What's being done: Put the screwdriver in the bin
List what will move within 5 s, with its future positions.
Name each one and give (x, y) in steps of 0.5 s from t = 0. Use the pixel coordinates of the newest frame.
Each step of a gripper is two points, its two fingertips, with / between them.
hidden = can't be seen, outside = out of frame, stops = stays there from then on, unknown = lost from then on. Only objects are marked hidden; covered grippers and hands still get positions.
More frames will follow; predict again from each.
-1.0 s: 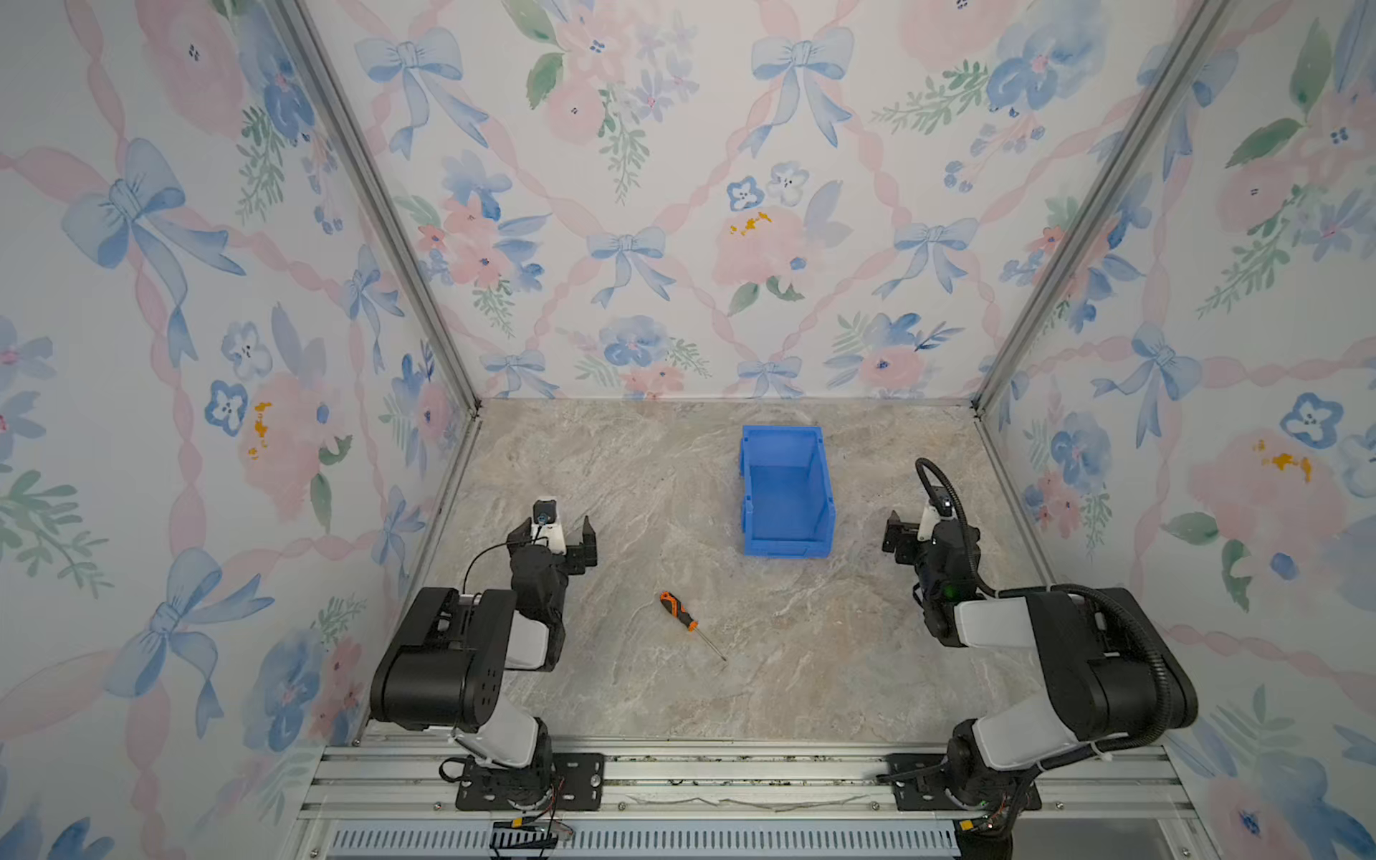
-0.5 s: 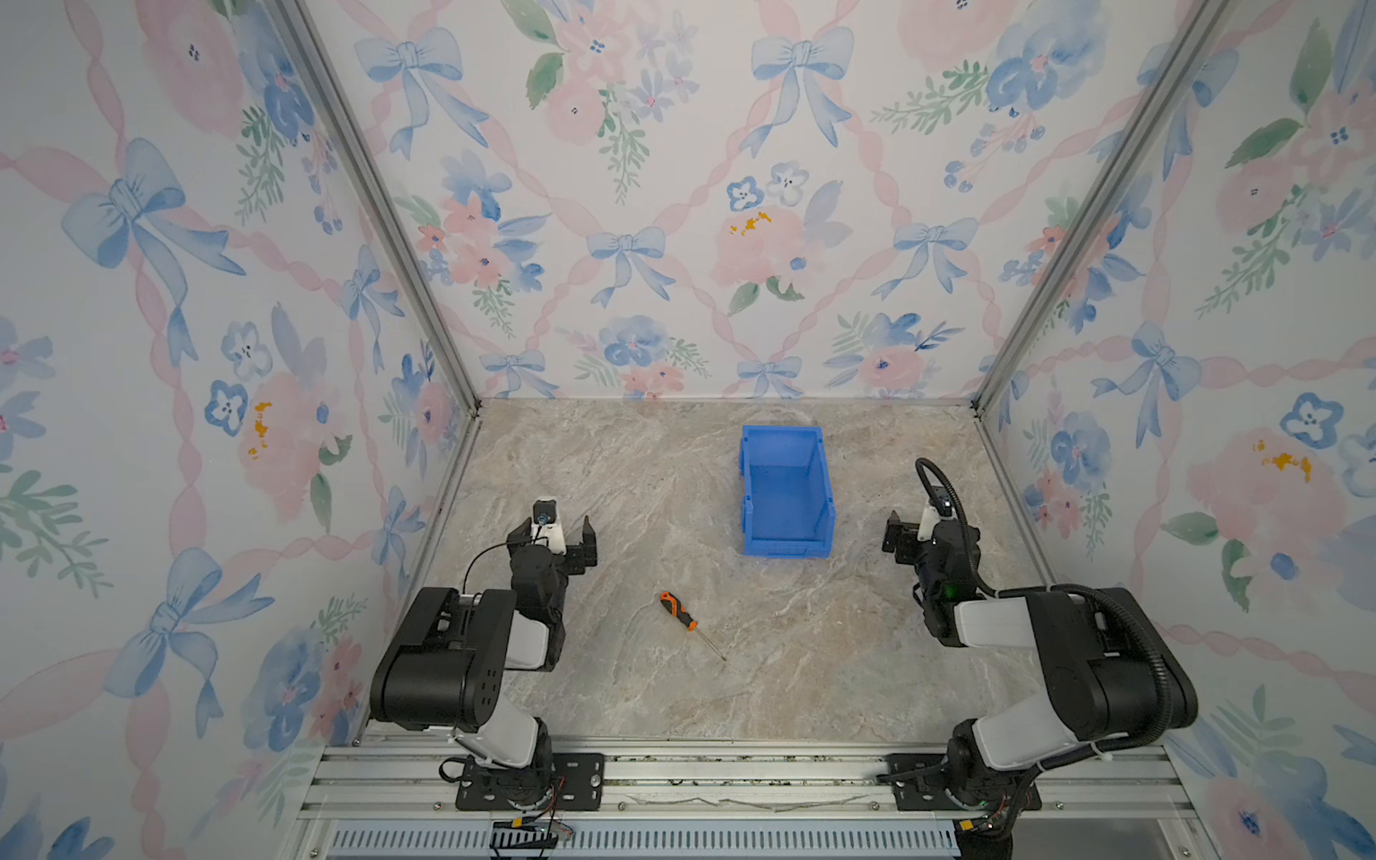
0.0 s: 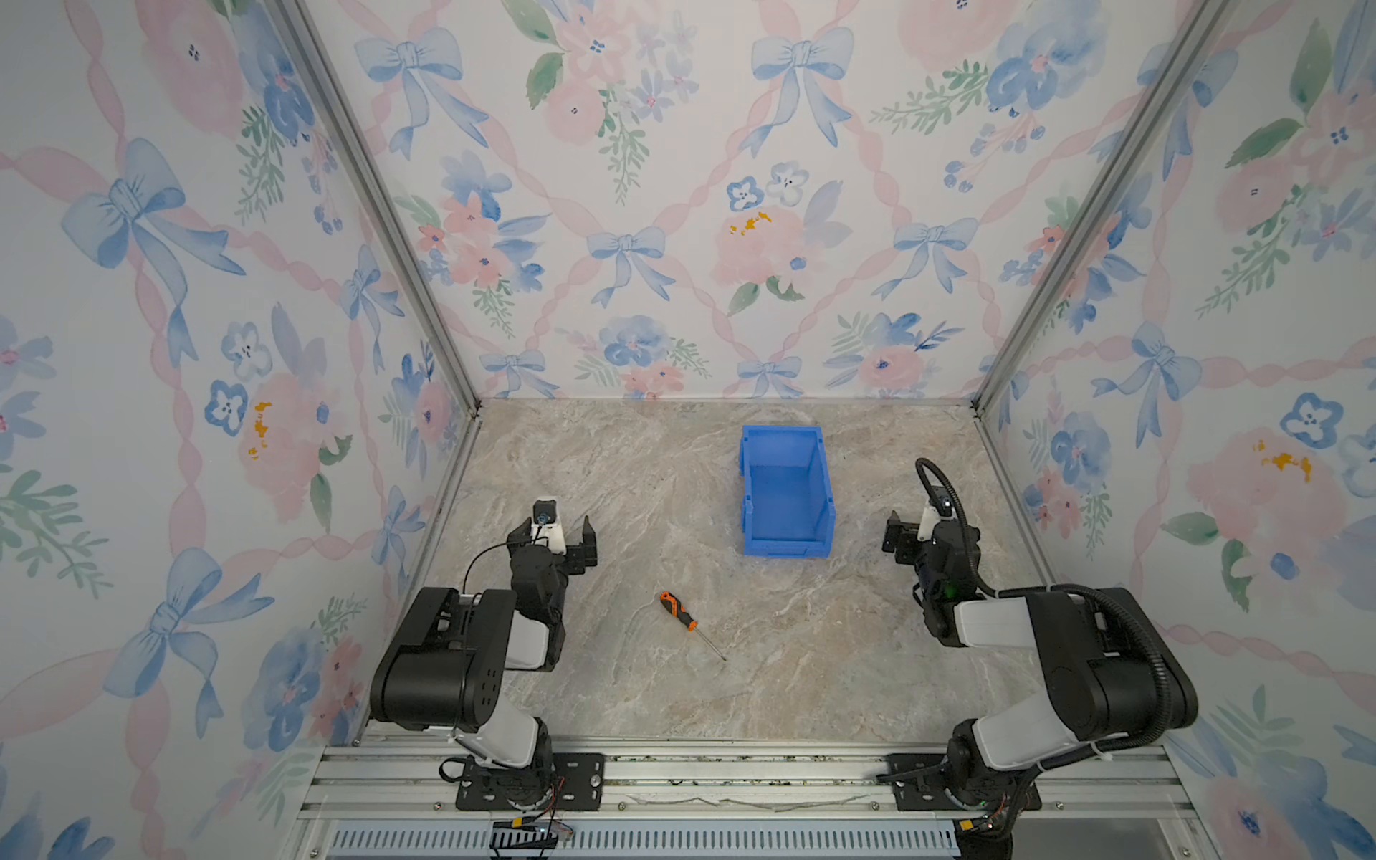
orange and black screwdriver: (688, 621) (688, 621) (688, 621) (688, 621) (688, 621) (688, 621) (691, 623) (701, 599) (755, 530) (785, 495) (784, 492)
left gripper: (525, 520)/(587, 518) (522, 518)/(585, 516) (529, 488)/(596, 486) (609, 518)/(669, 520) (641, 568)/(693, 574) (664, 601)/(704, 609) (680, 604)/(700, 607) (694, 580)/(709, 582) (748, 510)/(763, 512) (778, 476)/(793, 479) (777, 473)/(792, 477)
right gripper: (892, 514)/(955, 514) (892, 512)/(955, 512) (856, 497)/(922, 497) (821, 503)/(886, 503) (821, 529)/(887, 525) (824, 544)/(891, 537) (853, 542)/(920, 539) (867, 547)/(934, 545) (889, 548)/(956, 548) (900, 552)/(966, 552) (901, 554)/(967, 554)

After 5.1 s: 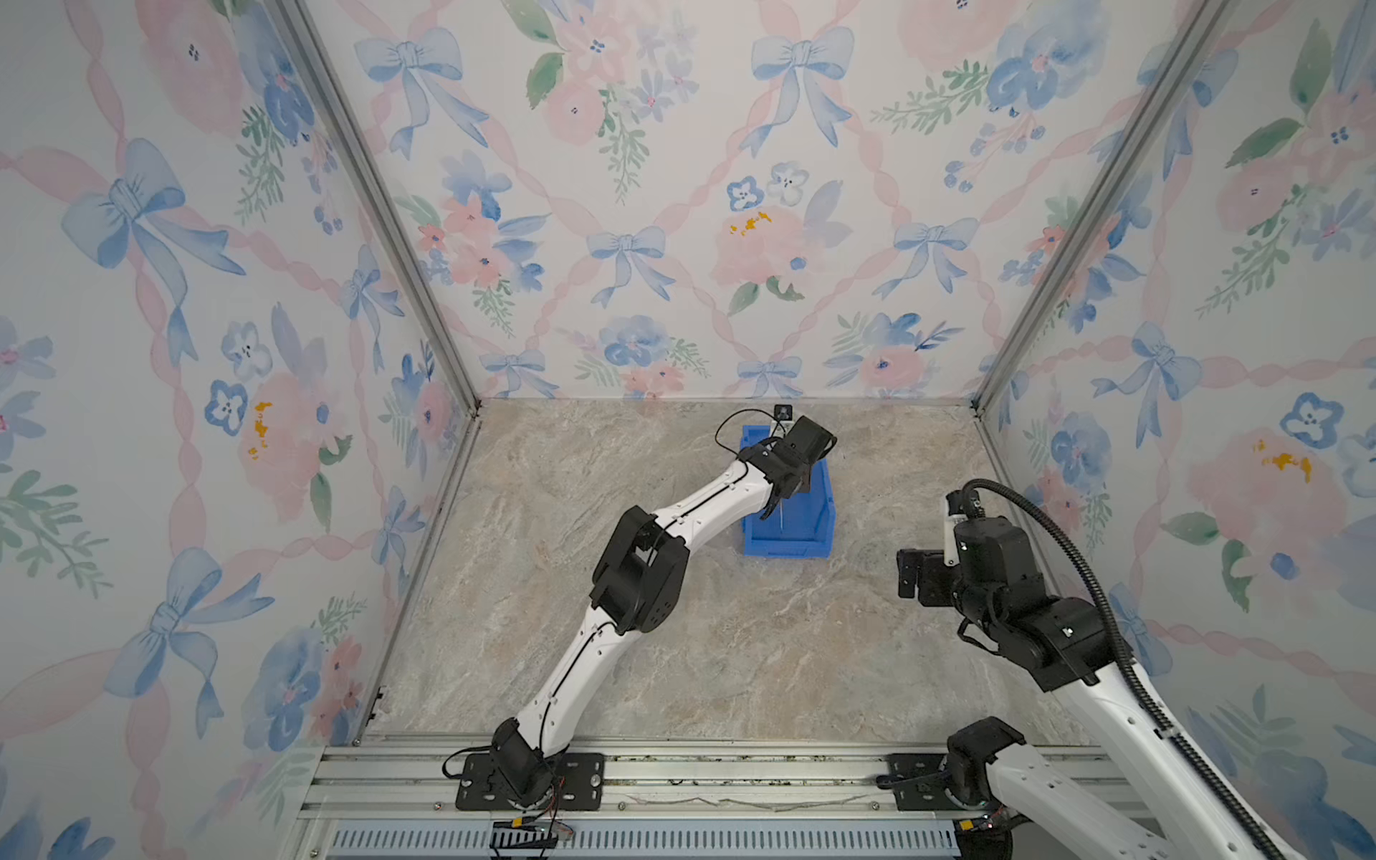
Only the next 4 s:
left gripper: (776, 473)/(791, 477) (774, 490)/(789, 495) (770, 494)/(793, 499) (765, 494)/(798, 501) (778, 471)/(823, 484) (739, 512)/(791, 527) (630, 540)/(688, 548) (540, 563)/(606, 563) (512, 562)/(578, 555)
right gripper: (901, 555)/(967, 555) (899, 557)/(965, 557) (901, 557)/(967, 557) (903, 555)/(970, 555) (905, 553)/(972, 553) (914, 557)/(980, 561) (925, 565)/(989, 572) (920, 572)/(985, 578) (904, 562)/(967, 564)

